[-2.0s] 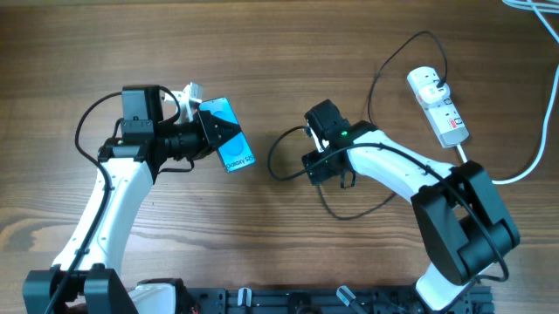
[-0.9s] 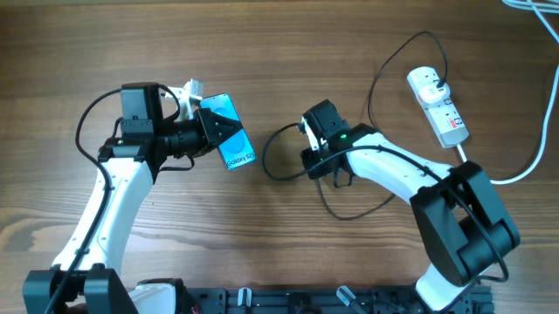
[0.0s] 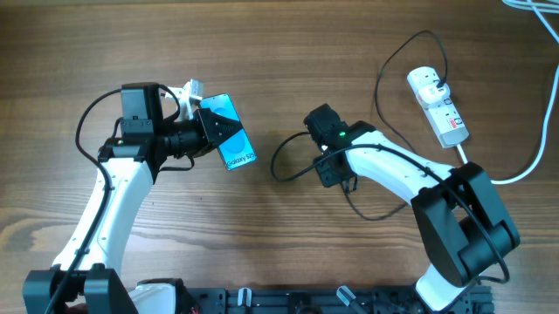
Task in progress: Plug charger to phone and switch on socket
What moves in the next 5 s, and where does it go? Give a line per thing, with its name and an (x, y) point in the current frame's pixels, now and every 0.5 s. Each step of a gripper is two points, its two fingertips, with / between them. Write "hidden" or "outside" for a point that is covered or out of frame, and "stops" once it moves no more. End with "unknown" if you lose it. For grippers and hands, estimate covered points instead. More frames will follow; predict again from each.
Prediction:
blue Galaxy S25 phone: (228, 132) (228, 133) (228, 133) (228, 133) (228, 133) (228, 133) (228, 133) (221, 121) (218, 111) (229, 113) (233, 111)
black charger cable plug: hidden hidden hidden hidden hidden hidden hidden (297, 169) (279, 176) (269, 183) (262, 177)
robot's left gripper: (239, 126)/(239, 126) (239, 128)/(240, 127) (239, 128)/(240, 127) (239, 128)/(240, 127) (239, 128)/(240, 127) (239, 128)/(240, 128) (239, 128)/(240, 128) (232, 112)/(232, 112) (229, 101)/(229, 101) (250, 109)/(250, 109) (248, 106)/(248, 106)
robot's right gripper: (337, 173)/(338, 173) (331, 178)/(344, 173) (328, 173)/(338, 170) (327, 169)/(332, 168) (326, 172)/(331, 170) (329, 174)/(330, 173) (329, 174)/(329, 174) (306, 169)/(307, 168) (278, 184)/(278, 184) (270, 195)/(270, 195) (266, 186)/(265, 186)

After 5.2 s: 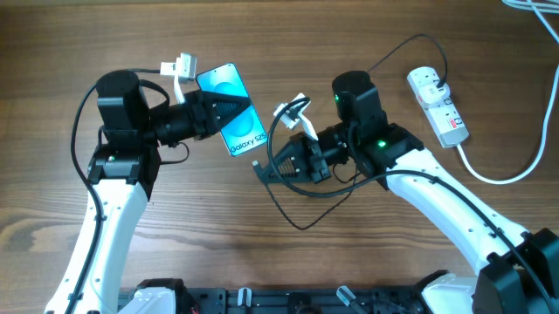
blue Galaxy S25 phone: (231, 109) (232, 110) (232, 108) (231, 107) (231, 107) (231, 108) (231, 107) (230, 106) (230, 106) (225, 118) (219, 133)
black charger cable plug: (259, 171) (256, 162) (256, 162) (255, 162) (254, 160) (254, 159) (253, 158) (252, 156) (252, 155) hidden hidden
robot's left gripper: (247, 102)/(247, 102) (248, 104)/(248, 103) (249, 101)/(249, 101) (248, 101)/(248, 101) (247, 102)/(248, 101) (247, 101)/(247, 101) (247, 101)/(247, 100) (246, 100)/(246, 99) (246, 99)/(246, 98) (241, 109)/(241, 108) (229, 128)/(230, 127)
robot's right gripper: (261, 178)/(261, 177) (257, 167)/(257, 167) (257, 167)/(257, 167) (257, 168)/(257, 168) (256, 165)/(256, 165) (257, 167)/(256, 167) (256, 164)/(255, 164) (255, 163)/(255, 163) (255, 163)/(255, 163) (261, 176)/(261, 176) (328, 175)/(328, 175)

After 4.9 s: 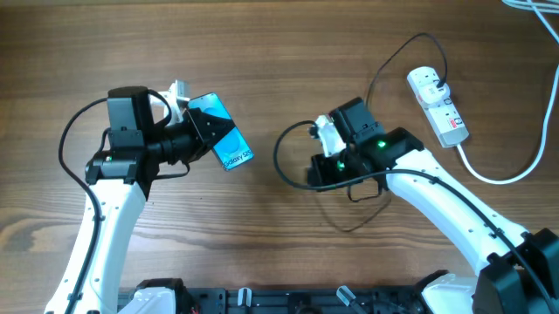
blue Galaxy S25 phone: (220, 131) (217, 136) (217, 136) (217, 136) (221, 108) (223, 94) (224, 97) (225, 103) (227, 106) (230, 104) (233, 102)
black charger cable plug: hidden hidden hidden hidden (305, 190) (289, 178) (275, 170) (261, 165) (253, 162) stops
robot's left gripper: (231, 125)/(232, 124) (227, 130)/(228, 130) (227, 130)/(228, 130) (227, 130)/(228, 130) (233, 100)/(234, 99) (237, 83)/(238, 83) (232, 83)/(233, 83) (232, 95)/(232, 95) (244, 99)/(244, 98) (251, 98)/(251, 98) (251, 95)/(251, 95)
robot's right gripper: (308, 179)/(309, 179) (345, 179)/(345, 179) (335, 173)/(343, 171) (337, 176)/(340, 175) (321, 190)/(321, 190) (289, 185)/(289, 185) (263, 184)/(263, 184) (256, 169)/(256, 169) (255, 166)/(255, 166) stops

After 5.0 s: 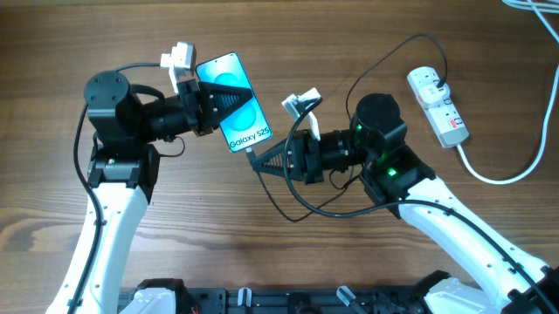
blue Galaxy S25 phone: (233, 102) (227, 101) (227, 103) (230, 102) (231, 101) (230, 100) (230, 98) (231, 99) (233, 100) (244, 108) (244, 109)
robot's left gripper: (251, 95)/(251, 95) (243, 94)/(243, 94) (244, 97)/(244, 96) (244, 97)/(244, 96) (249, 96)/(249, 95) (249, 95)/(249, 95) (247, 92)/(247, 91) (246, 93)/(246, 93) (250, 95)/(251, 95) (261, 102)/(261, 102) (260, 102)/(260, 102)
robot's right gripper: (254, 164)/(254, 164) (255, 164)/(255, 163) (255, 163)/(255, 163) (255, 163)/(255, 163) (255, 164)/(255, 164) (258, 161)/(258, 161) (257, 154)/(257, 154) (256, 152)/(256, 152) (256, 146)/(256, 144) (262, 171)/(261, 161) (263, 176)/(261, 163)

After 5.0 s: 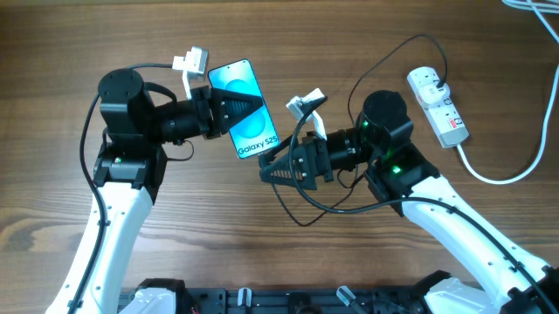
blue Galaxy S25 phone: (244, 109) (243, 108) (243, 108) (241, 106) (240, 107) (242, 111) (249, 119) (256, 127) (260, 127) (265, 127) (279, 129)
black charger cable plug: (263, 161) (263, 161) (263, 161) (262, 159) (260, 160) (261, 164) (265, 174) (269, 183) (270, 182) (270, 179) (279, 174)
robot's left gripper: (260, 102)/(260, 102) (260, 102)/(260, 102) (260, 102)/(260, 102) (258, 100)/(259, 99) (257, 100)/(258, 99) (256, 102)/(257, 102) (261, 110)/(262, 110) (273, 125)/(273, 124) (277, 126)/(277, 126) (240, 104)/(245, 101) (184, 127)/(208, 104)
robot's right gripper: (263, 176)/(261, 163) (264, 181)/(264, 170) (262, 172)/(262, 166) (261, 163)/(261, 162) (259, 162)/(259, 162) (258, 163)/(258, 163) (257, 148)/(263, 146) (260, 160)/(260, 155) (261, 162)/(261, 162) (261, 156)/(262, 156) (276, 154)/(277, 154)

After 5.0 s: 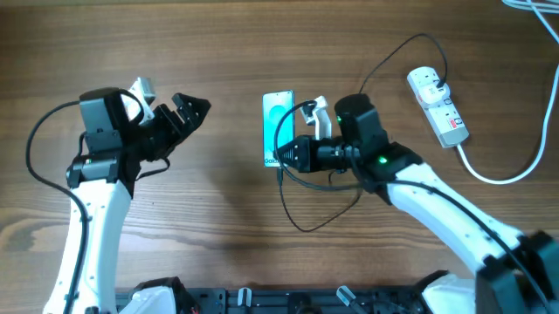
blue Galaxy S25 phone: (279, 129) (278, 147) (278, 149) (272, 148) stops
black charger cable plug: (279, 174) (281, 186) (283, 187) (281, 186) (277, 185) stops
robot's left gripper: (184, 127)/(208, 104) (172, 132)/(199, 107) stops
robot's right gripper: (276, 154)/(277, 154) (276, 168)/(277, 168) (278, 170)/(279, 170) (274, 167)/(275, 167) (271, 165)/(272, 166) (269, 165)/(277, 169) (269, 163)/(285, 169) (269, 161)/(288, 167) (268, 157)/(291, 165) (265, 155)/(293, 164) (266, 152)/(297, 161)

